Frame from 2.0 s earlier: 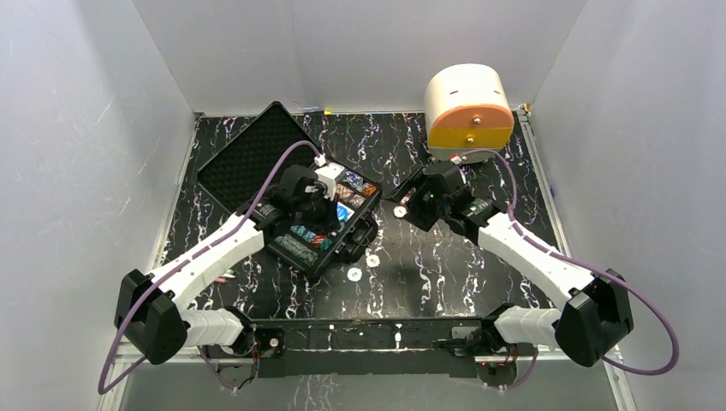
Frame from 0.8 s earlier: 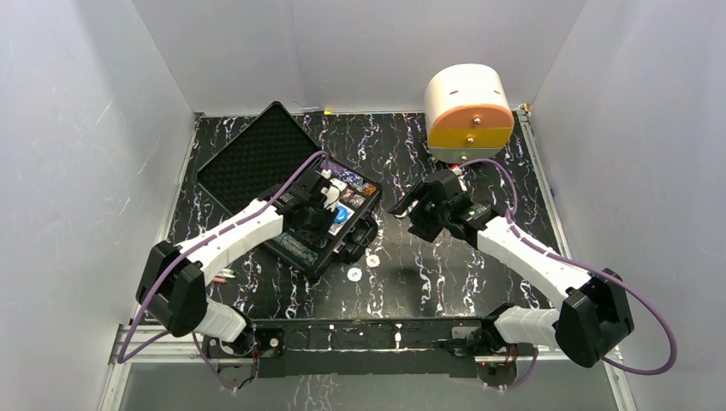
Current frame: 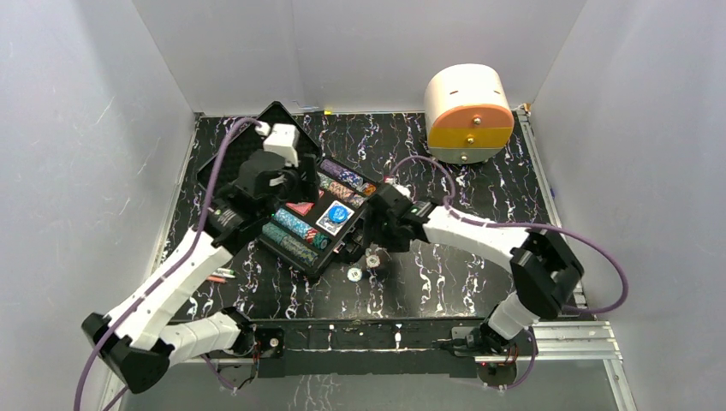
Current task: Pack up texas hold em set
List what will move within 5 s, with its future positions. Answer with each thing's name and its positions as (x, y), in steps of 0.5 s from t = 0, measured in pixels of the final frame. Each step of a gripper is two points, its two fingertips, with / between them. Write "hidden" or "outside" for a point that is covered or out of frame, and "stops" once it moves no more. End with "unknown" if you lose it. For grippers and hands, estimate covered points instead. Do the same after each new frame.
blue and white poker chip: (354, 274) (354, 274) (354, 274) (354, 274) hidden hidden (377, 234) (366, 231) (360, 231) (355, 228) hidden
robot's left gripper: (292, 174)/(319, 178) (262, 158)/(292, 157) (261, 159)/(293, 157) (265, 161)/(295, 159) (296, 196)/(325, 197) (318, 217)/(342, 220) (344, 230)/(361, 232) (353, 231)/(363, 230) (358, 231)/(358, 231) (349, 222)/(349, 222) (309, 222)/(309, 222)
robot's right gripper: (363, 245)/(388, 249) (345, 271)/(366, 267) (344, 278)/(364, 271) (347, 276)/(361, 271) (358, 268)/(372, 264) (377, 246)/(392, 249) (370, 225)/(381, 233) (357, 224)/(367, 233) (354, 225)/(364, 234) (353, 215)/(375, 230) (369, 220)/(391, 235)

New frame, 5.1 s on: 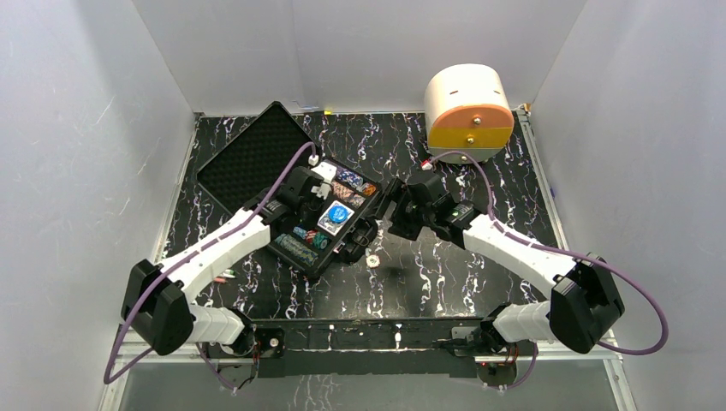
cream poker chip: (372, 261) (372, 261) (372, 261) (372, 261) (372, 261) (372, 261) (372, 261) (372, 261) (376, 249) (377, 241) (374, 240)
robot's left gripper: (314, 218)/(314, 218) (306, 227)/(306, 227) (308, 233)/(308, 233) (306, 230)/(308, 232) (309, 230)/(310, 230) (294, 189)/(310, 192) (267, 182)/(295, 183) (266, 183)/(297, 183) (303, 207)/(334, 212) (346, 236)/(364, 240) (366, 241)/(371, 241)
robot's right gripper: (366, 214)/(388, 228) (370, 223)/(393, 238) (370, 224)/(393, 239) (371, 226)/(393, 241) (372, 227)/(394, 241) (361, 248)/(387, 249) (362, 260)/(382, 257) (367, 259)/(381, 258) (378, 246)/(392, 248) (379, 236)/(391, 244) (368, 233)/(378, 243)

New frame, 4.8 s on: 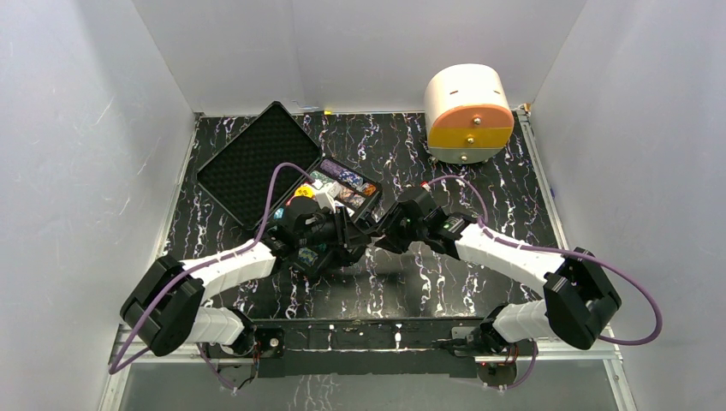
cream poker chip: (374, 240) (360, 234) hidden hidden hidden hidden hidden hidden hidden hidden hidden
robot's left gripper: (368, 240)/(371, 240) (365, 238)/(365, 238) (329, 229)/(329, 229) (316, 237)/(316, 237) (311, 227)/(311, 227) (307, 223)/(307, 223) (316, 229)/(316, 229) (319, 237)/(319, 237) (315, 234)/(315, 234) stops
robot's right gripper: (367, 233)/(376, 242) (364, 226)/(383, 243) (382, 213)/(402, 231) (383, 218)/(403, 236) (383, 219)/(402, 236) (382, 219)/(402, 236) (383, 222)/(402, 239) (382, 223)/(402, 239) (382, 223)/(402, 240) (382, 224)/(402, 240) (367, 228)/(375, 233)

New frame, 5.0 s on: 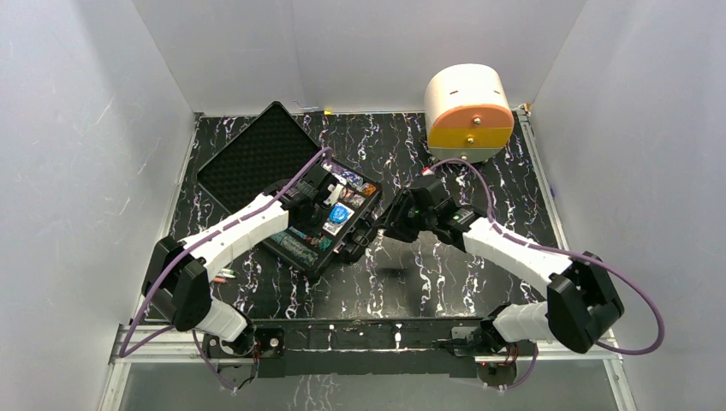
robot's left gripper: (311, 231)/(311, 231) (311, 231)/(311, 231) (312, 232)/(312, 232) (315, 234)/(315, 234) (313, 237)/(318, 240) (318, 238)/(319, 239) (317, 240)/(317, 240) (314, 210)/(332, 219) (310, 202)/(338, 209) (311, 201)/(339, 208) (323, 209)/(351, 214)
robot's right gripper: (372, 225)/(384, 233) (343, 234)/(350, 238) (342, 234)/(350, 237) (343, 234)/(351, 238) (345, 236)/(353, 240) (345, 236)/(354, 240) (352, 236)/(360, 240) (382, 213)/(404, 221) (391, 212)/(416, 216) (396, 209)/(409, 210) (393, 202)/(406, 206)

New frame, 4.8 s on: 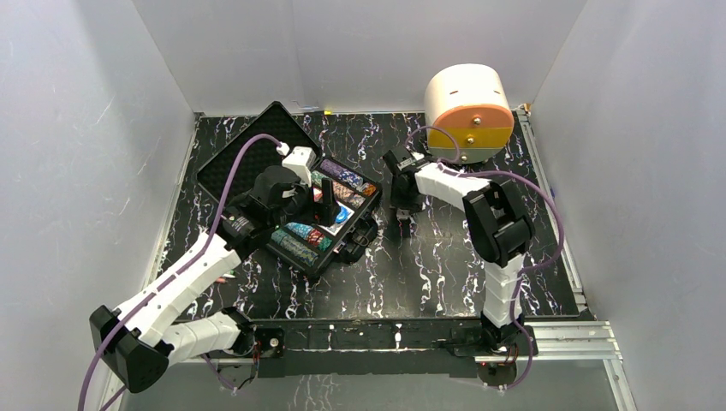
white patterned poker chip: (402, 213) hidden (385, 216) hidden hidden hidden hidden hidden hidden hidden hidden
robot's left gripper: (311, 202)/(340, 208) (335, 214)/(359, 217) (368, 218)/(382, 218) (378, 220)/(382, 220) (373, 212)/(373, 212) (366, 206)/(366, 207) (356, 205)/(356, 205) (350, 201)/(356, 205) (357, 194)/(359, 196) (362, 195)/(362, 195) (362, 199)/(362, 199)
robot's right gripper: (397, 210)/(410, 211) (390, 201)/(402, 207) (382, 214)/(389, 225) (378, 209)/(383, 221) (390, 193)/(402, 212) (413, 199)/(427, 218) (413, 204)/(428, 222) (413, 206)/(427, 224) (413, 209)/(428, 226) (413, 212)/(428, 227) (411, 205)/(427, 217)

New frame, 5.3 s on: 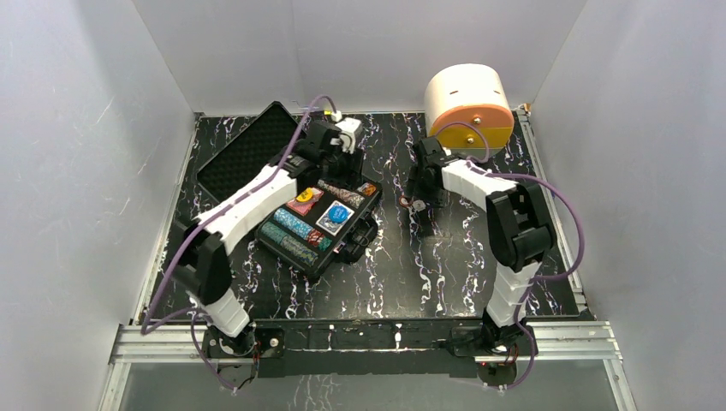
white poker chip: (419, 205) (419, 205) (419, 205) (419, 212) (406, 232) (388, 243) stops
robot's left gripper: (349, 178)/(362, 183) (335, 181)/(356, 186) (335, 182)/(356, 187) (338, 196)/(363, 201) (367, 225)/(387, 227) (376, 234)/(390, 234) (351, 225)/(365, 224) (346, 231)/(360, 230) stops
robot's right gripper: (409, 199)/(431, 205) (413, 206)/(430, 208) (413, 204)/(427, 205) (418, 215)/(431, 217) (407, 222)/(418, 228) (398, 230)/(409, 238) (378, 236)/(398, 239) (381, 241)/(396, 241) stops

